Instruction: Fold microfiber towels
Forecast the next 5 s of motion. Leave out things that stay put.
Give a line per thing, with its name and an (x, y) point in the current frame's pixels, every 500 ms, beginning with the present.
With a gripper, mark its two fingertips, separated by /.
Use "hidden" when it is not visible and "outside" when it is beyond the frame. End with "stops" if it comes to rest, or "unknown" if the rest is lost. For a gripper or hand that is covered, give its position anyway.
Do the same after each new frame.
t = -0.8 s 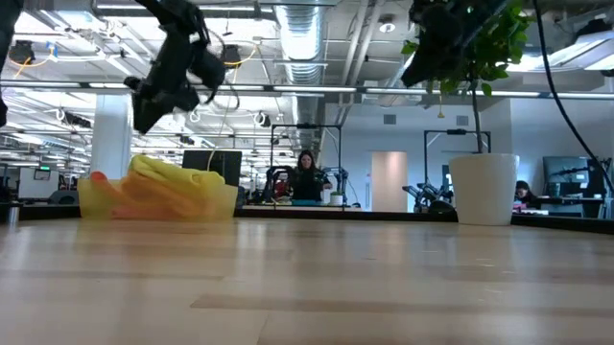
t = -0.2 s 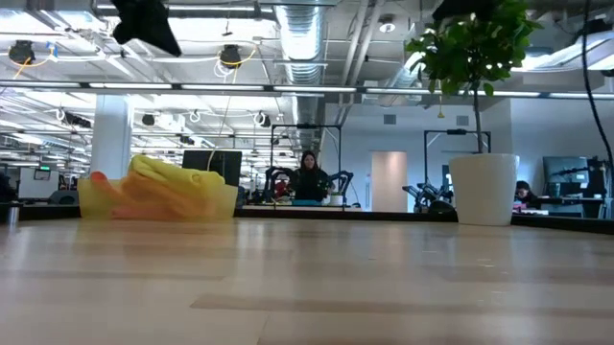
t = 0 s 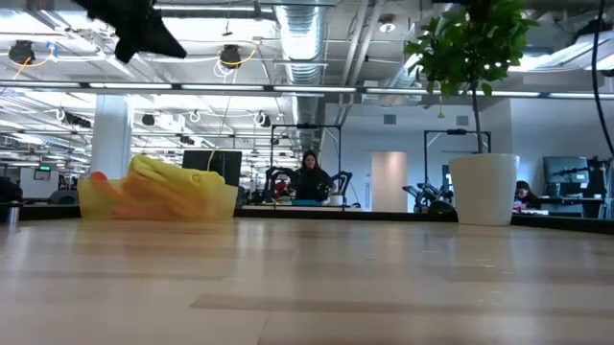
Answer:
robot's left gripper: (188, 54)/(188, 54) (171, 81)/(171, 81) (160, 86)/(160, 86) (164, 120)/(164, 120) (166, 116)/(166, 116) (165, 119)/(165, 119) (162, 125)/(162, 125) stops
robot's right gripper: outside (455, 32)/(454, 33) (507, 17)/(507, 18) (489, 58)/(488, 59) (481, 83)/(480, 85) (478, 121)/(478, 123) stops

